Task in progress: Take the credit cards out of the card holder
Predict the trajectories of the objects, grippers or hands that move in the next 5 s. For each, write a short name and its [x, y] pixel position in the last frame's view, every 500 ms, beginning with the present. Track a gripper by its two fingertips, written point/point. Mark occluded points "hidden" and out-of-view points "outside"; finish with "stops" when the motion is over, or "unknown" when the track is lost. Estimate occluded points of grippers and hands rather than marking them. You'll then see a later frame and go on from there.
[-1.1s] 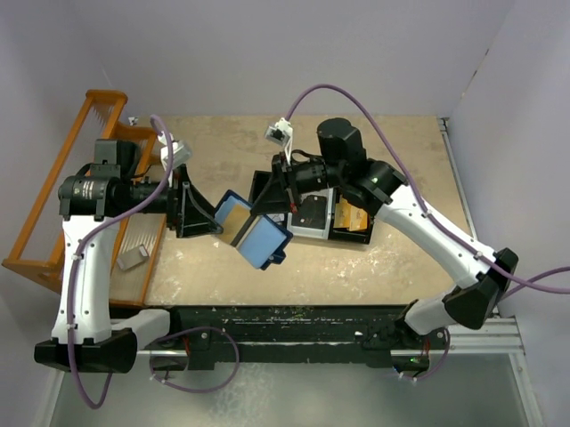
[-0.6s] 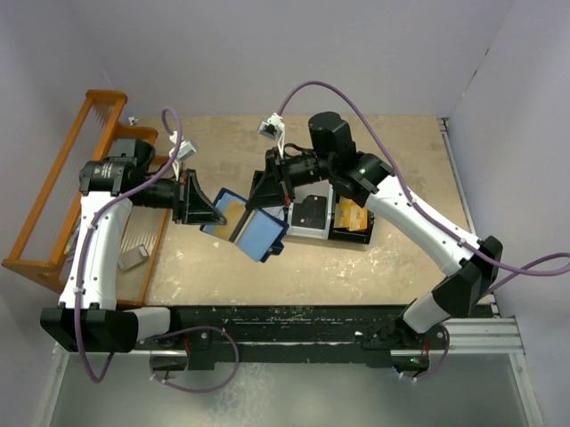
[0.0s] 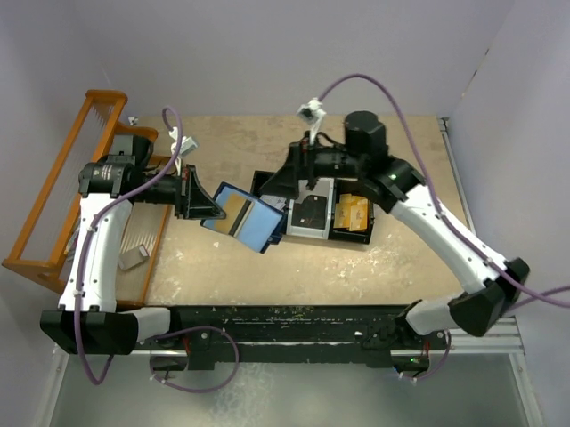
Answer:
blue card holder: [242, 217] [241, 207] [238, 190] [236, 189] [230, 193] [225, 197] [219, 201] [219, 199] [221, 193] stops
gold card with black stripe: [234, 215] [233, 206] [230, 189] [229, 188] [223, 192] [218, 196] [212, 199] [212, 198] [215, 194] stops
robot's left gripper: [226, 213]/[226, 213] [224, 204]/[224, 204] [221, 186]/[221, 186] [221, 186]/[221, 186] [216, 191]/[216, 191] [211, 196]/[211, 196] [203, 199]/[204, 199] [204, 198]/[205, 198] [206, 193]/[206, 193] stops
robot's right gripper: [261, 188]/[275, 175] [274, 189]/[285, 176] [278, 192]/[290, 190] [266, 191]/[279, 188] [262, 194]/[274, 192] [255, 196]/[268, 195] [240, 204]/[252, 203] [234, 204]/[242, 203] [225, 207]/[234, 206] [222, 203]/[228, 202] [221, 199]/[222, 199]

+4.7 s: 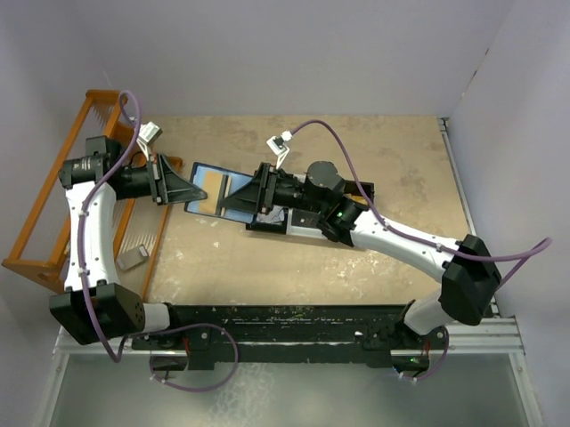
blue card holder: [222, 193] [224, 192] [224, 192] [221, 194] [217, 213] [217, 231] [218, 238] stops
gold card with black stripe: [215, 194] [216, 193] [225, 194] [309, 187] [355, 213] [355, 215] stops
robot's left gripper: [207, 193]/[207, 193] [207, 192]/[207, 192] [207, 191]/[207, 191] [204, 191]/[204, 191] [207, 210]/[207, 210] [208, 224]/[208, 224] [189, 205]/[210, 219] [170, 185]/[199, 199] [170, 222]/[200, 230] [163, 230]/[195, 233] [161, 229]/[193, 231]
robot's right gripper: [221, 202]/[225, 201] [222, 197]/[222, 197] [232, 199]/[232, 199] [309, 190]/[310, 190] [357, 219]/[357, 219] [357, 220]/[357, 220] [352, 211]/[377, 218] [392, 195]/[425, 209] [420, 212]/[451, 231] [414, 220]/[446, 236] [401, 217]/[434, 227]

